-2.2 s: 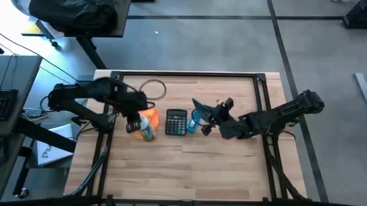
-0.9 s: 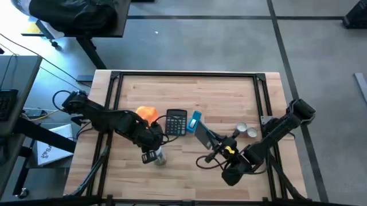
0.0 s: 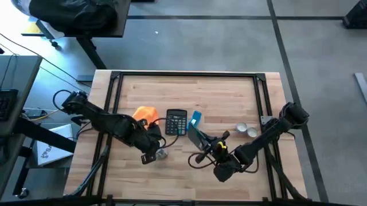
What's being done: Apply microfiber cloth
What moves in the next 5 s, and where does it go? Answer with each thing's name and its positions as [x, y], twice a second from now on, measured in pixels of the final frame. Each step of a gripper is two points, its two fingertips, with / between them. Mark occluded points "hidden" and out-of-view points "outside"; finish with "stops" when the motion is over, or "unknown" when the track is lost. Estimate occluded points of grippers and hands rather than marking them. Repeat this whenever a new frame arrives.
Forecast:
smartphone in teal case: [197, 137] [197, 137] [197, 137] [197, 137] [196, 134] [195, 133] [194, 133] [194, 132] [193, 132] [190, 130] [185, 126]
right gripper: [201, 141]/[204, 138] [200, 141]/[203, 138] [200, 141]/[203, 138] [200, 141]/[203, 137] [199, 139]/[201, 135] [198, 138]/[200, 134] [197, 137]/[200, 133] [196, 135]/[199, 132] [195, 135]/[198, 132] [193, 133]/[196, 130] [190, 130]/[193, 127]

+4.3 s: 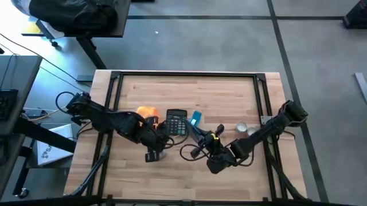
smartphone in teal case: [192, 132] [187, 128] [182, 124] [183, 122] [185, 122] [187, 121] [188, 120] [192, 120] [196, 122] stops
left gripper: [152, 151]/[164, 148] [156, 152]/[164, 150] [160, 153]/[164, 152] [160, 151]/[163, 151] [160, 149]/[162, 148] stops
right gripper: [194, 134]/[197, 131] [191, 131]/[194, 128] [188, 128]/[190, 125] [187, 126]/[190, 123] [188, 125]/[191, 122] [188, 124]/[192, 121] [189, 123]/[192, 121] [193, 124]/[196, 122] [197, 128]/[201, 125] stops

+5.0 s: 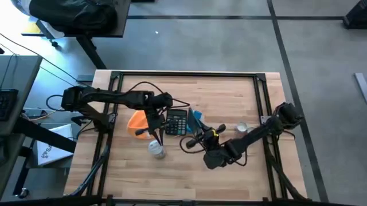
smartphone in teal case: [194, 122] [195, 127] [195, 132] [195, 137] [199, 132] [204, 121] [201, 119] [200, 118] [200, 117] [198, 117] [189, 118]
right gripper: [196, 128]/[200, 125] [196, 131]/[199, 129] [196, 135]/[199, 132] [196, 139]/[198, 136] [198, 140]/[199, 138] [197, 135]/[199, 134] [194, 136]/[197, 135] [195, 134]/[198, 133] [195, 133]/[197, 132] [193, 132]/[196, 132] [188, 133]/[191, 132]

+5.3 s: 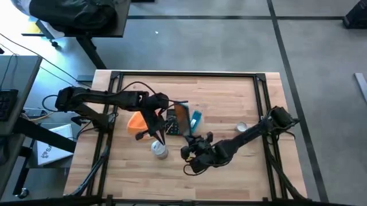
smartphone in teal case: [182, 119] [183, 117] [182, 117] [181, 117] [180, 117] [179, 119] [181, 127] [183, 135] [193, 117] [203, 118] hidden
left gripper: [163, 145]/[166, 144] [164, 141]/[166, 140] [163, 141]/[165, 140] [163, 144]/[165, 143] [163, 145]/[165, 144] [163, 146]/[165, 145] [163, 146]/[165, 145] [163, 146]/[165, 145] [163, 144]/[165, 143] [154, 140]/[156, 138] [154, 137]/[156, 135]
right gripper: [184, 133]/[188, 132] [184, 132]/[188, 130] [184, 132]/[188, 130] [183, 131]/[186, 129] [182, 131]/[186, 130] [182, 134]/[185, 133] [184, 142]/[187, 140] [186, 149]/[189, 148] [189, 133]/[192, 132] [197, 127]/[200, 126] [215, 130]/[218, 128]

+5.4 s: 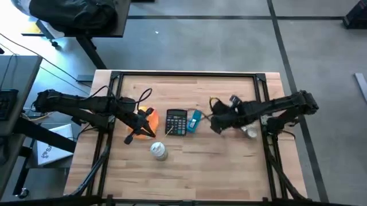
smartphone in teal case: hidden hidden hidden [199, 145] [198, 146] [197, 146] [193, 142] [188, 134] [183, 100] [178, 98] [177, 105]
orange microfiber cloth: [143, 123] [143, 123] [143, 123] [143, 123] [143, 123] [143, 123] [146, 124] [151, 126] [151, 106] [163, 106] [162, 107]
left gripper: [154, 138]/[156, 136] [151, 144]/[153, 142] [149, 144]/[151, 142] [146, 143]/[148, 141] [143, 138]/[145, 136] [139, 132]/[141, 130] [140, 130]/[143, 128] [145, 129]/[147, 126] [146, 110]/[145, 106] [156, 112]/[153, 106] [155, 111]/[152, 106]
right gripper: [220, 121]/[222, 120] [208, 126]/[211, 124] [202, 137]/[204, 134] [196, 147]/[198, 143] [196, 147]/[197, 144] [195, 147]/[196, 144] [193, 144]/[194, 140] [190, 137]/[192, 134] [186, 104]/[188, 100] [179, 101]/[181, 98] [177, 108]/[179, 104]

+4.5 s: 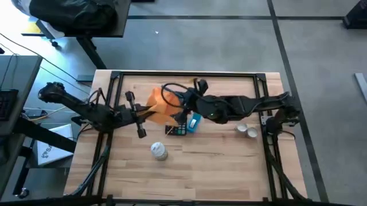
smartphone in teal case: [178, 98] [177, 105] [175, 112] [173, 114] [173, 115] [174, 115] [170, 114] [164, 111] [161, 110] stops
orange microfiber cloth: [163, 106] [162, 107] [161, 107] [162, 106] [160, 112] [156, 122] [160, 122] [165, 124] [167, 124] [169, 125] [162, 121]
left gripper: [156, 112]/[153, 106] [155, 111]/[152, 106] [154, 110]/[151, 105] [156, 112]/[154, 107] [153, 119]/[152, 113] [149, 127]/[148, 121] [155, 127]/[153, 121] [163, 129]/[161, 123] [164, 129]/[162, 123] [165, 129]/[163, 123] [160, 126]/[158, 121]
right gripper: [179, 101]/[181, 98] [177, 108]/[179, 104] [176, 114]/[177, 110] [174, 116]/[175, 113] [174, 117]/[175, 113] [174, 117]/[175, 113] [170, 116]/[171, 113] [165, 113]/[166, 109] [163, 112]/[164, 108] stops

